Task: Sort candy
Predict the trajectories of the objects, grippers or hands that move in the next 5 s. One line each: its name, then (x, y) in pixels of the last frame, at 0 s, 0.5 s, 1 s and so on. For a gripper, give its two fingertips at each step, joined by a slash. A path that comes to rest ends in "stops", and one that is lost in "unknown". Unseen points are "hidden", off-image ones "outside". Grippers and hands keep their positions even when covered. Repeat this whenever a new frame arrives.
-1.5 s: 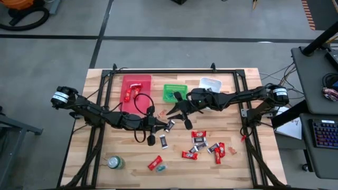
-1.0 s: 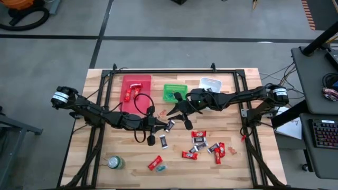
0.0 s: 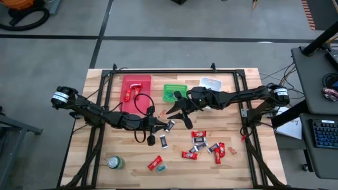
dark chocolate bar with silver ends: (170, 125) (170, 125) (170, 126) (170, 126) (170, 126) (185, 116) (200, 106) (206, 104) (210, 103) stops
robot's left gripper: (168, 126)/(168, 126) (169, 128)/(169, 128) (169, 130)/(169, 130) (170, 128)/(170, 128) (170, 128)/(170, 128) (169, 123)/(170, 126) (165, 116)/(167, 122) (165, 115)/(166, 121) (160, 115)/(162, 120) (158, 118)/(161, 122) (156, 118)/(159, 122)
robot's right gripper: (168, 118)/(167, 114) (173, 127)/(171, 123) (173, 124)/(171, 119) (171, 125)/(169, 121) (169, 127)/(168, 125) (168, 124)/(168, 124) (179, 99)/(179, 99) (202, 87)/(204, 86) (199, 88)/(204, 85) (197, 88)/(202, 85) (196, 90)/(201, 87)

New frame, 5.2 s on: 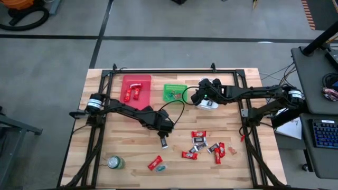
robot's left gripper: (156, 118)/(158, 121) (152, 118)/(155, 122) (154, 121)/(156, 122) (157, 123)/(157, 123) (160, 124)/(160, 124) (157, 128)/(159, 130) (156, 123)/(160, 128) (158, 125)/(158, 126) (168, 120)/(168, 120) (173, 103)/(174, 103) (172, 91)/(172, 91)
robot's right gripper: (196, 90)/(201, 87) (196, 89)/(200, 86) (196, 89)/(200, 86) (194, 92)/(198, 89) (194, 94)/(198, 90) (193, 96)/(197, 92) (192, 97)/(196, 93) (192, 97)/(196, 93) (186, 102)/(188, 97) (179, 111)/(180, 105) (180, 111)/(180, 106)

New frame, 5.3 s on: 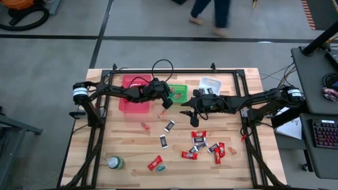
red KitKat bar: (199, 134) (199, 134) (199, 134) (199, 134) (199, 134) (199, 134) (198, 134) (196, 133) (194, 132) (191, 131) (188, 129)
robot's left gripper: (171, 91)/(171, 92) (171, 90)/(172, 93) (173, 99)/(174, 102) (171, 118)/(171, 121) (170, 126)/(170, 130) (171, 126)/(171, 130) (172, 126)/(172, 129) (173, 126)/(172, 129) (173, 126)/(173, 129) (178, 126)/(177, 130) (177, 121)/(177, 128)
robot's right gripper: (180, 112)/(181, 106) (180, 112)/(181, 106) (184, 114)/(185, 109) (190, 130)/(190, 125) (199, 136)/(200, 131) (202, 135)/(202, 129) (200, 136)/(201, 130) (198, 136)/(198, 131) (197, 132)/(197, 131) (193, 127)/(193, 127) (189, 125)/(189, 125)

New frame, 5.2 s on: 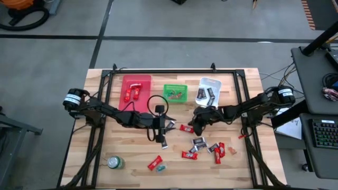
red KitKat bar: (187, 129) (187, 129) (187, 129) (186, 129) (186, 128) (186, 128) (185, 127) (184, 123) stops
robot's left gripper: (176, 121)/(176, 128) (177, 123)/(177, 128) (184, 128)/(184, 128) (182, 128)/(182, 128) (181, 129)/(181, 129) (181, 130)/(181, 130) (181, 129)/(181, 129) (179, 124)/(179, 124) (176, 123)/(176, 123) (183, 122)/(183, 123) (184, 119)/(184, 125)
robot's right gripper: (188, 124)/(188, 124) (191, 129)/(191, 129) (197, 132)/(198, 132) (196, 133)/(197, 131) (191, 132)/(195, 128) (189, 131)/(192, 128) (191, 127)/(191, 126) (189, 122)/(189, 122) (189, 117)/(189, 117) (189, 119)/(189, 119) (189, 120)/(189, 120)

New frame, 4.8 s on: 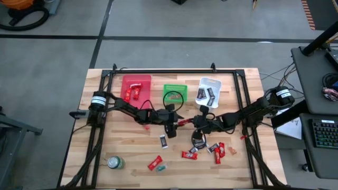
red KitKat bar: (184, 122) (184, 122) (184, 122) (172, 109) (162, 99) hidden hidden hidden (132, 96) stops
robot's left gripper: (184, 119)/(184, 125) (184, 120)/(184, 124) (186, 123)/(186, 124) (182, 119)/(182, 119) (154, 96)/(154, 97) (136, 93)/(136, 93) (129, 92)/(131, 94) (142, 96)/(145, 99) (159, 110)/(160, 115) (158, 117)/(158, 122) (158, 116)/(158, 121)
robot's right gripper: (189, 120)/(189, 120) (188, 120)/(188, 120) (188, 122)/(188, 122) (188, 122)/(189, 119) (190, 115)/(191, 112) (190, 115)/(191, 112) (190, 115)/(191, 112) (187, 118)/(188, 115) (191, 140)/(192, 137) (210, 143)/(212, 142) (207, 136)/(208, 133)

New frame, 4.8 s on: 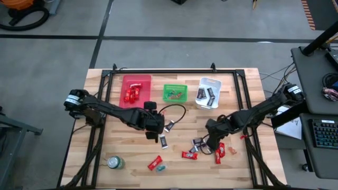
dark chocolate bar with silver ends: (199, 141) (199, 141) (198, 140) (198, 137) (198, 131) (196, 127) (199, 100) (201, 95) stops
robot's left gripper: (158, 116)/(159, 121) (160, 120)/(160, 125) (158, 121)/(159, 124) (159, 118)/(159, 121) (161, 116)/(161, 119) (161, 116)/(161, 119) (161, 111)/(161, 114) (161, 112)/(162, 115) (161, 114)/(162, 117) (163, 118)/(164, 121) (163, 111)/(166, 117)
robot's right gripper: (210, 140)/(211, 138) (201, 136)/(202, 131) (201, 143)/(201, 137) (199, 137)/(199, 132) (201, 131)/(201, 130) (199, 127)/(199, 127) (201, 101)/(201, 101) (213, 86)/(213, 86) (210, 87)/(213, 86) (202, 93)/(204, 91) (200, 94)/(202, 92)

